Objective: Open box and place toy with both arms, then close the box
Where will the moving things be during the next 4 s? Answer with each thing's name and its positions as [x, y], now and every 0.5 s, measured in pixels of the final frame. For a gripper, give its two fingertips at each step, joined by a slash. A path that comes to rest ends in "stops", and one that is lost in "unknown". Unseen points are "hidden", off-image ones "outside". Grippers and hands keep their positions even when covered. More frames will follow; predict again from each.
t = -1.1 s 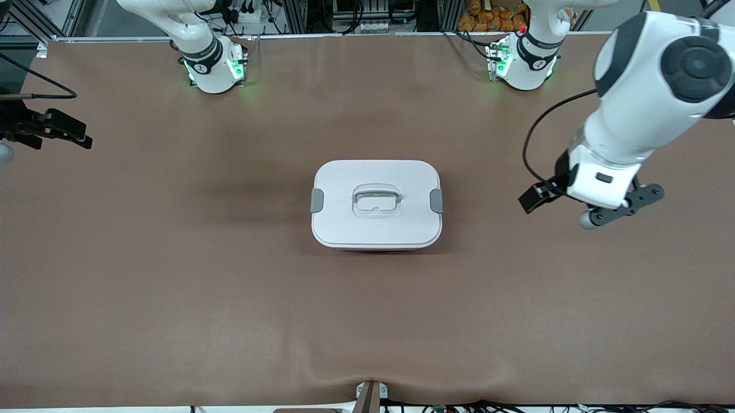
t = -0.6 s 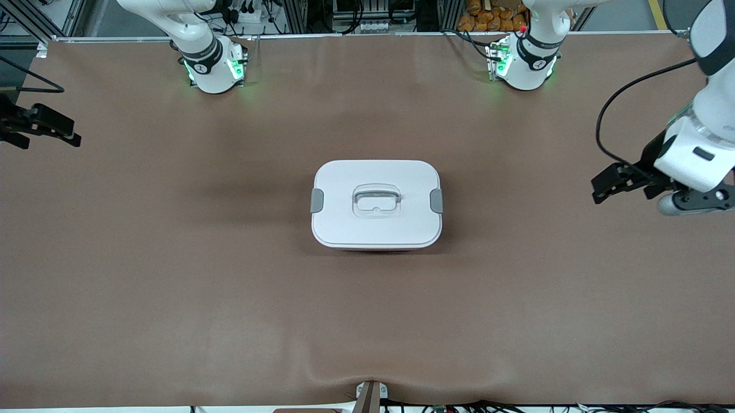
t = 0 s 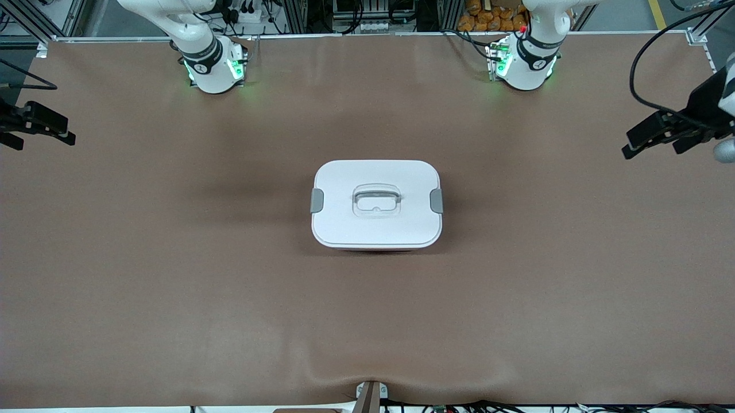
robot's left gripper: [625, 156]/[672, 151] [622, 134]/[669, 129] [621, 134]/[668, 129] [624, 133]/[670, 128] [625, 133]/[671, 127] [622, 136]/[668, 131] [622, 135]/[669, 131] stops
robot's right gripper: [24, 145]/[72, 141] [39, 145]/[87, 142] [38, 145]/[86, 142] [33, 144]/[80, 143] stops

